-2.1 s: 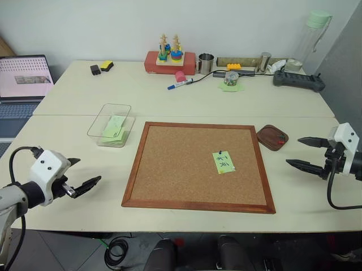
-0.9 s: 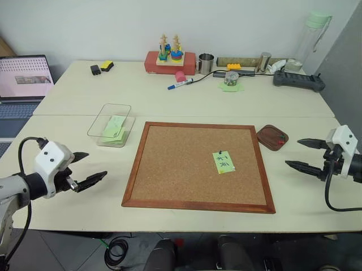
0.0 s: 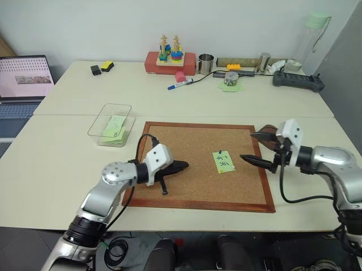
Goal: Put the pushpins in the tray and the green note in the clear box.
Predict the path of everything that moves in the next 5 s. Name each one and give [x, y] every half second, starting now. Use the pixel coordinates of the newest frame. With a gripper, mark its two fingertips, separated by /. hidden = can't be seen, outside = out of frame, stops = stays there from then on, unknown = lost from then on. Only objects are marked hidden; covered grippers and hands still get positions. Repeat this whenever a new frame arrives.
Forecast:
blue pushpin: [220, 152] [220, 152] [220, 152] [220, 152] hidden hidden hidden [264, 134] stops
white pushpin: [233, 168] [233, 168] [233, 168] [233, 168] [233, 168] [233, 168] [233, 168] [233, 168] [233, 168] [233, 167] [237, 157]
left gripper: [189, 165]/[188, 163] [191, 169]/[190, 167] [192, 171]/[191, 169] stops
right gripper: [240, 156]/[250, 135] [227, 155]/[234, 140] [217, 154]/[220, 145] [219, 146]/[220, 143] [222, 132]/[223, 129] [266, 132]/[267, 129] [263, 132]/[272, 125] [246, 154]/[254, 141] [234, 170]/[237, 158] [231, 168]/[232, 164] [235, 159]/[236, 156]

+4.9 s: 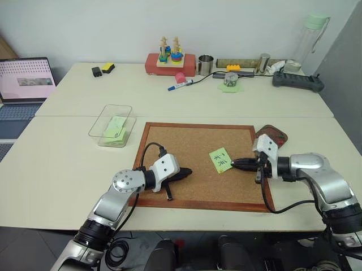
green paper note: [221, 160] [221, 161] [221, 161] [221, 161] [221, 161] [220, 161] [219, 161] [218, 151] [218, 144] [216, 142] [214, 140]
white pushpin: [232, 163] [254, 134] hidden hidden [275, 142] stops
yellow pushpin: [221, 171] [221, 171] [221, 171] [221, 171] [221, 171] [221, 171] [220, 168] [218, 161] [218, 156] [216, 155] [215, 155]
left gripper: [192, 172]/[191, 170] [192, 172]/[191, 170] [192, 172]/[191, 170] [192, 172]/[191, 170] [191, 173]/[190, 170] [191, 173]/[190, 171] [191, 173]/[189, 171] [195, 166]/[191, 164] [202, 155]/[193, 153] [219, 144]/[214, 144] [220, 143]/[218, 143]
right gripper: [231, 165]/[232, 161] [252, 135]/[254, 133] [264, 136]/[271, 131] [242, 155]/[249, 142] [221, 172]/[226, 156] [217, 173]/[220, 165] [217, 171]/[219, 166] [216, 163]/[218, 159] [216, 158]/[217, 154] [214, 157]/[215, 153] [212, 157]/[214, 153]

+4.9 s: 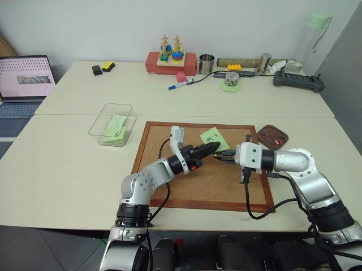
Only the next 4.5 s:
green paper note: [214, 141] [214, 140] [210, 136] [207, 134] [188, 129] [143, 115] [98, 100] [105, 112] [113, 121] [117, 124]
yellow pushpin: [215, 155] [214, 154] [244, 134] hidden hidden hidden hidden hidden [273, 138] [273, 138]
left gripper: [221, 143]/[218, 143] [218, 143]/[217, 142] [215, 138]/[213, 137] [212, 135]/[210, 135] [193, 130]/[192, 130] [148, 116]/[146, 116] [102, 102]/[100, 102] [106, 113]/[97, 108] [112, 121]/[94, 109] [120, 143]/[102, 126]
right gripper: [213, 157]/[214, 153] [212, 156]/[213, 152] [242, 136]/[243, 132] [265, 134]/[267, 129] [263, 138]/[267, 127] [244, 134]/[249, 120] [225, 130]/[230, 112] [228, 136]/[232, 119] [234, 141]/[238, 124] [250, 149]/[254, 132]

